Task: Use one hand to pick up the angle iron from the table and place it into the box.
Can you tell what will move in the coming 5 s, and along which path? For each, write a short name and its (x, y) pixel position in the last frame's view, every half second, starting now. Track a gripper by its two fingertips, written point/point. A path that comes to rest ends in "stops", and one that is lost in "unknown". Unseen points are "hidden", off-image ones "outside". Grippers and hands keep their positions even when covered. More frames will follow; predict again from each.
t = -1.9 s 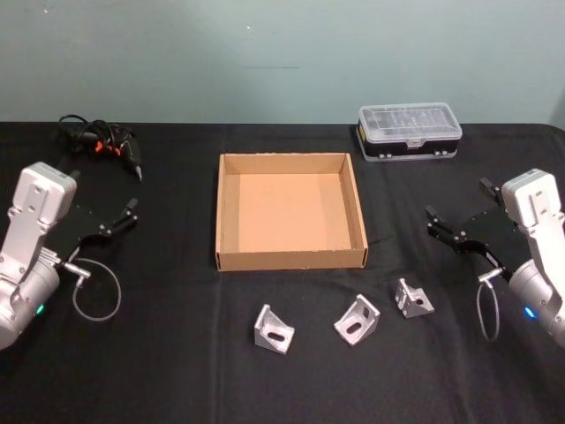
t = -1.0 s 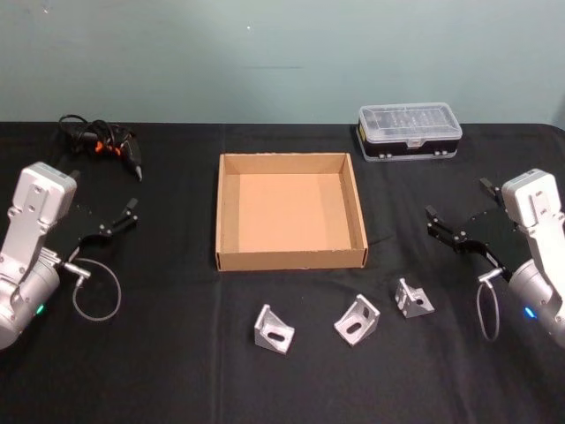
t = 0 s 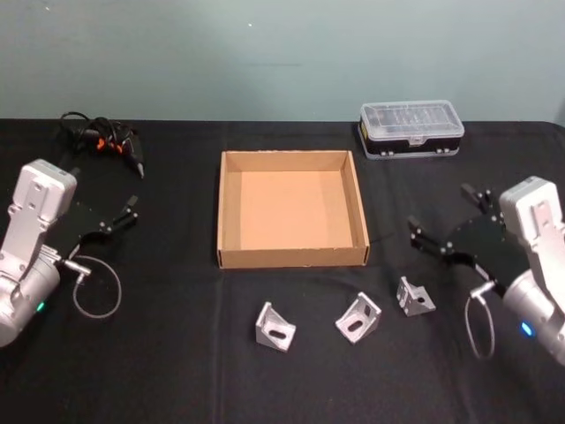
silver angle bracket: (414, 299) (414, 299) (414, 299) (414, 299) (414, 299) (414, 299) (420, 295) (420, 262) (408, 207) (369, 175) (336, 166)
robot's right gripper: (413, 224)/(463, 193) (409, 279)/(459, 245) (401, 309)/(450, 280) (392, 304)/(441, 277) (394, 302)/(438, 277) (405, 296)/(427, 283) (415, 292)/(420, 289) (412, 273)/(417, 270) (403, 204)/(408, 200) (363, 170)/(368, 167) (326, 161)/(330, 158)

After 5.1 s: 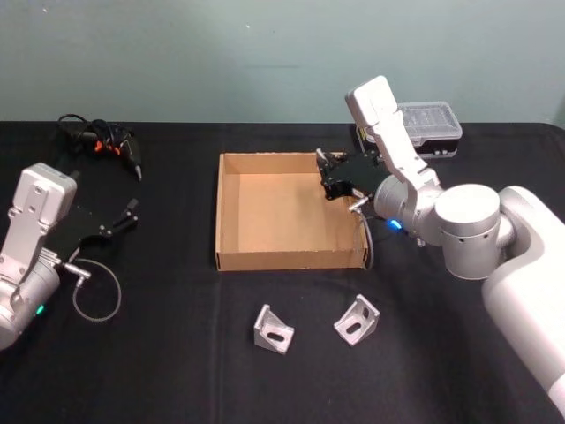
silver angle bracket: (329, 165) (320, 174) (302, 190) (295, 196) stops
robot's right gripper: (321, 162)/(325, 159) (312, 169)/(316, 167) (309, 171)/(318, 165) (299, 176)/(327, 159) (294, 180)/(333, 156) (302, 175)/(346, 149) (329, 204)/(375, 174) (350, 262)/(396, 232) (347, 307)/(391, 277) (346, 315)/(390, 286) (346, 316)/(390, 287)

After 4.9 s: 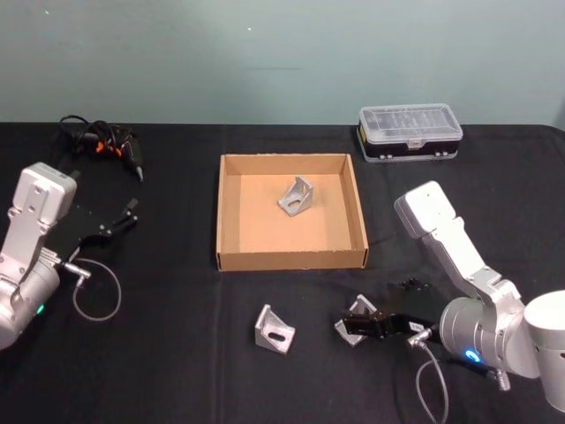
silver angle bracket: (358, 320) (358, 320) (356, 317) (357, 315) (343, 255) (332, 211) (328, 208) (326, 206) (325, 214) stops
robot's right gripper: (346, 316)/(390, 287) (351, 312)/(383, 290) (361, 305)/(375, 296) (368, 303)/(372, 300) (356, 241)/(360, 238) (339, 188)/(343, 185) (334, 193)/(338, 190) (332, 195)/(336, 192) (323, 198)/(341, 187) (313, 205)/(350, 181) (304, 219)/(347, 188)

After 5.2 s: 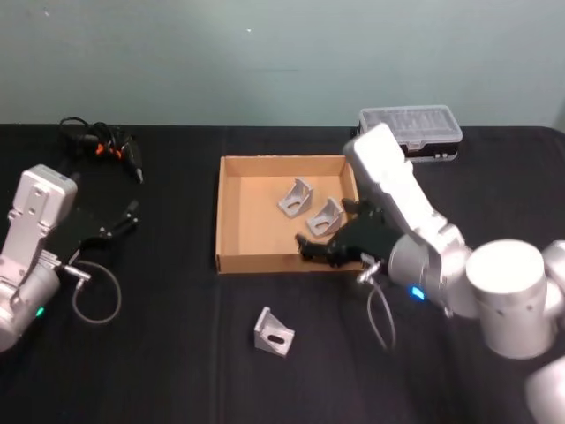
silver angle bracket: (274, 329) (274, 329) (274, 329) (274, 329) (274, 329) (274, 329) (274, 329) (273, 328) (272, 326) (274, 308) (282, 232)
robot's right gripper: (301, 237)/(344, 202) (293, 293)/(329, 245) (275, 339)/(301, 282) (268, 350)/(292, 293) (256, 348)/(282, 294) (253, 350)/(280, 299) (249, 349)/(277, 300) (249, 345)/(276, 301) (255, 334)/(269, 311) (259, 324)/(272, 302) (267, 232)/(283, 213)

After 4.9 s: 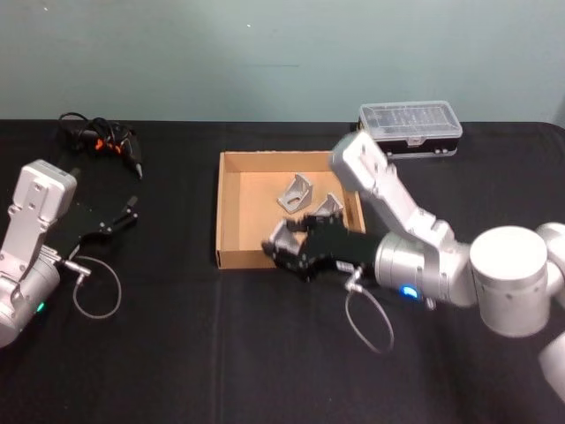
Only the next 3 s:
silver angle bracket: (283, 240) (275, 200) (267, 200) (269, 217) (270, 227) stops
robot's right gripper: (269, 249)/(284, 229) (260, 206)/(276, 191) (253, 206)/(268, 192) (248, 210)/(273, 188) (244, 215)/(278, 183) (255, 200)/(295, 170) (294, 202)/(343, 173)

